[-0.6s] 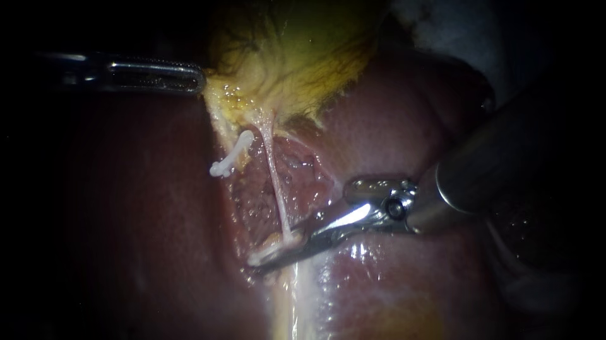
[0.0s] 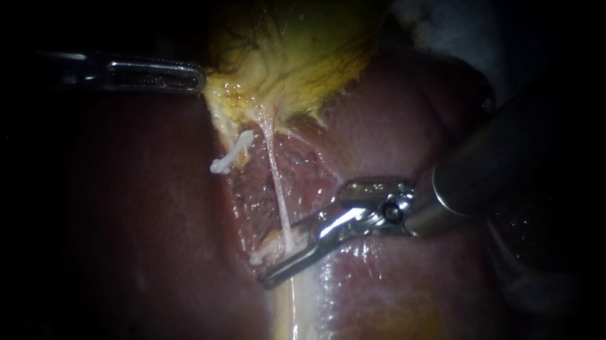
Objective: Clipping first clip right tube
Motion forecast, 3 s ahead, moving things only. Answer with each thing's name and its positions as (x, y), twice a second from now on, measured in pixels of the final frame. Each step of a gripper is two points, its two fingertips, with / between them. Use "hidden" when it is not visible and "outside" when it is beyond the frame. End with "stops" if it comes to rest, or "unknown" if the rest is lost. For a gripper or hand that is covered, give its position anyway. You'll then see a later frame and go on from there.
white plastic surgical clip: (281, 248) (284, 241) (286, 233) (293, 232) (280, 243) (284, 249) (286, 261)
right gripper: (261, 284)/(258, 251) (265, 276)/(259, 239) (268, 267)/(260, 228) (278, 267)/(263, 226) (265, 279)/(246, 233) (272, 286)/(248, 241) (276, 299)/(252, 255)

